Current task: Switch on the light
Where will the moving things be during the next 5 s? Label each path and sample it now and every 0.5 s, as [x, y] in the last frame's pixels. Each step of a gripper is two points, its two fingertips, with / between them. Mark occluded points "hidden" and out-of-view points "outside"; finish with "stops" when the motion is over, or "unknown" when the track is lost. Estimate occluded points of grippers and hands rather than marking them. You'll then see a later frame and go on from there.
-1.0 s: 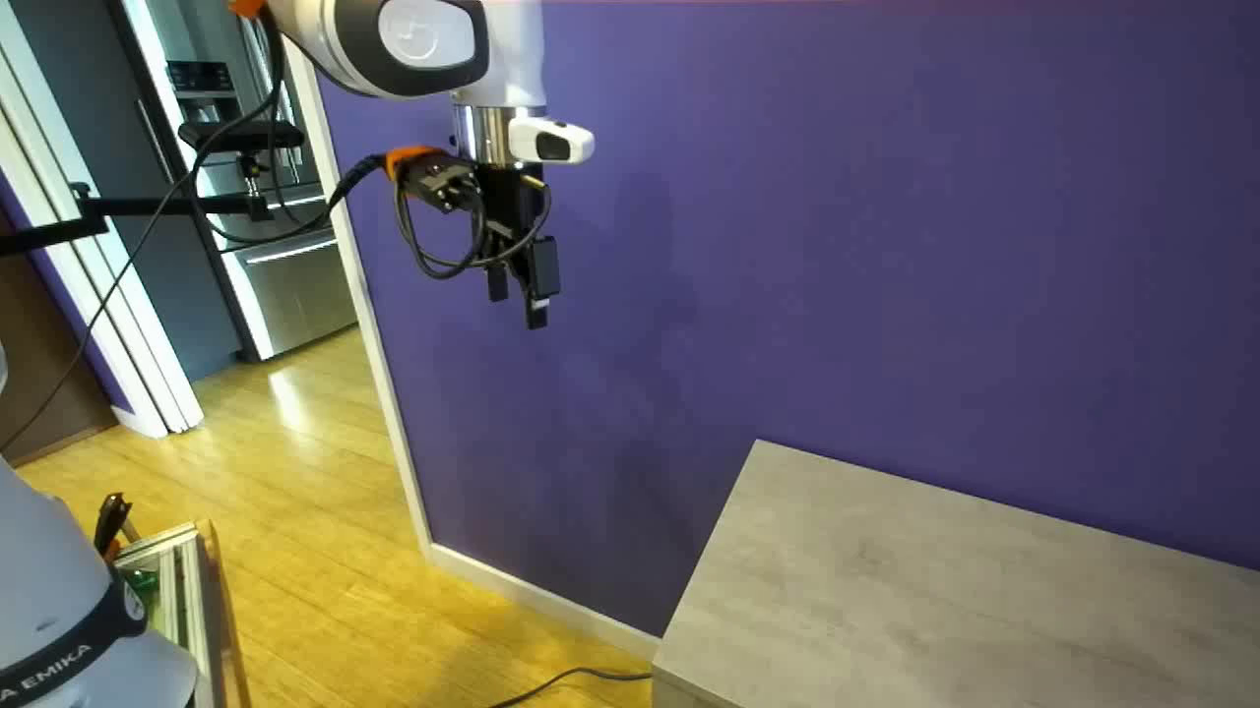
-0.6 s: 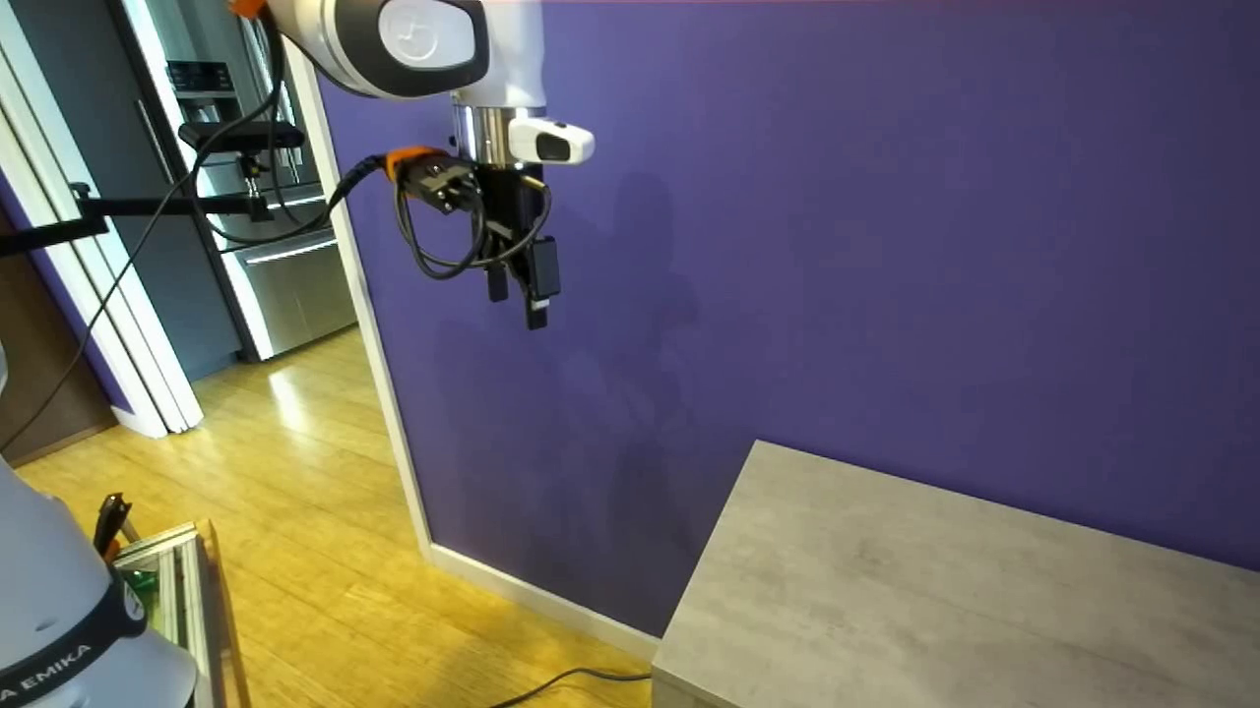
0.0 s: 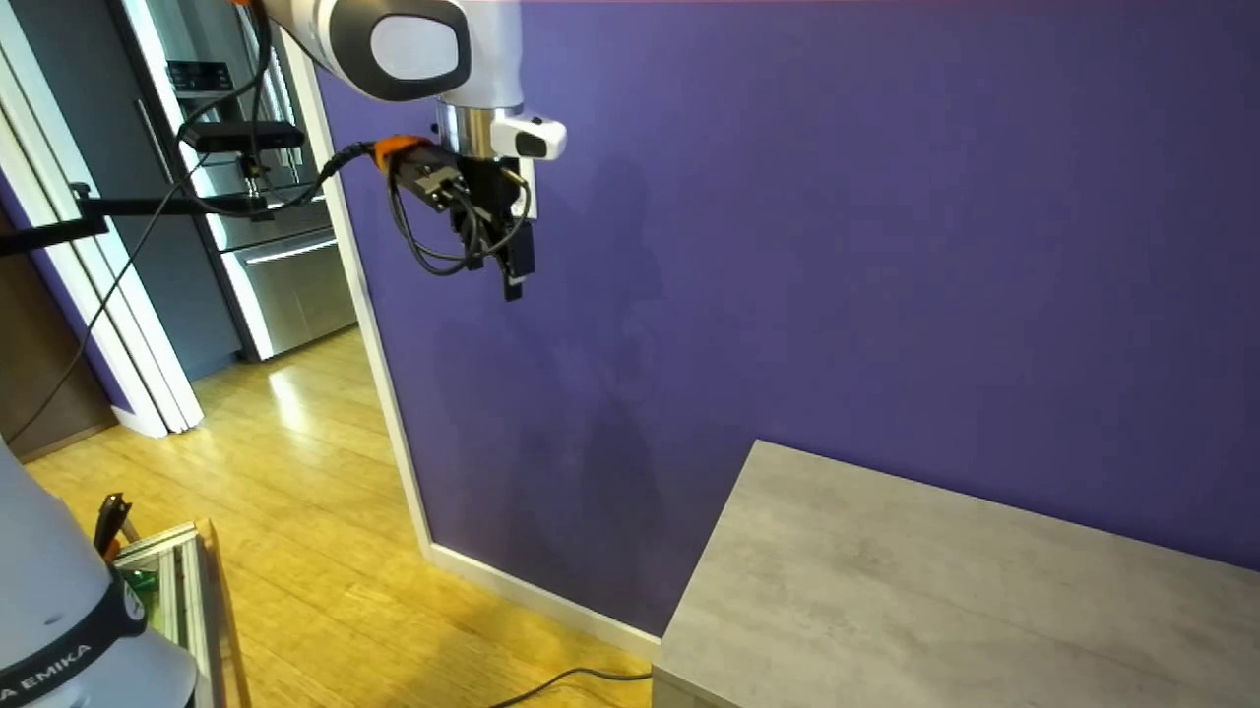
gripper: [513, 299]/[479, 271] [482, 251]/[455, 209] [474, 242]/[456, 196] [476, 243]/[459, 197] [476, 229]/[461, 182] [488, 219]/[476, 171] [495, 221]/[486, 173] stops

